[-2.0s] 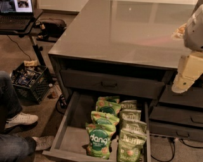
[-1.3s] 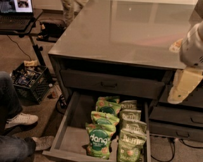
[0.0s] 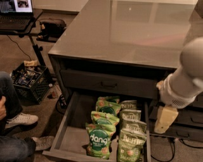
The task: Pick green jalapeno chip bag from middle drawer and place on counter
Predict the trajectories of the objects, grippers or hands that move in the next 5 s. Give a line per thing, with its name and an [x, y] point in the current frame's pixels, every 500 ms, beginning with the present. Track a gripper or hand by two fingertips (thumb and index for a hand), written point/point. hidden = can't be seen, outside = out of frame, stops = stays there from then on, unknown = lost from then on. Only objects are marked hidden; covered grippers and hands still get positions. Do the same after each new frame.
robot gripper: [158, 132]/[158, 86] [149, 140]/[149, 98] [147, 143]/[147, 103] [140, 146]/[143, 107] [135, 148]/[140, 113] [131, 149]/[138, 119] [131, 151]/[138, 123] [130, 150]/[137, 124] [130, 153]/[137, 127] [130, 149]/[134, 135] [132, 144]/[133, 141]
human hand: [3, 97]/[5, 104] outside outside [5, 94]/[6, 101] [9, 97]/[10, 103] [15, 99]/[15, 105] [20, 97]/[19, 105] [23, 102]/[22, 110] [19, 102]/[19, 109] [3, 101]/[6, 105] outside

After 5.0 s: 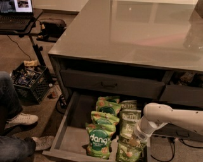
green jalapeno chip bag: [130, 150] [132, 146] [134, 141] [135, 134] [136, 128] [135, 114] [134, 100] [134, 94] [134, 80] [136, 70] [140, 60]
robot gripper: [132, 144]/[133, 141] [133, 142]/[134, 139] [134, 140]/[135, 137] [134, 133]/[135, 130] [134, 126]/[136, 123] [134, 112]/[135, 109] [132, 96]/[133, 92] [131, 90]/[133, 86] [133, 76]/[134, 72] [135, 65]/[137, 61] [139, 54]/[140, 50]

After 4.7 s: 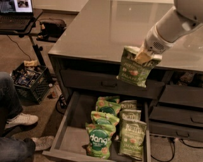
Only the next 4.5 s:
green jalapeno chip bag: [137, 66] [141, 57] [145, 48] [144, 43] [142, 37] [139, 34] [133, 36] [132, 36] [132, 35] [133, 33]
robot gripper: [136, 61]/[137, 57] [140, 51]/[141, 47] [144, 40]/[145, 36] [143, 35]/[144, 31] [142, 30]/[143, 26] [139, 27]/[140, 24] [131, 31]/[132, 28] [131, 31]/[132, 28] [130, 35]/[133, 25] [130, 40]/[134, 21]

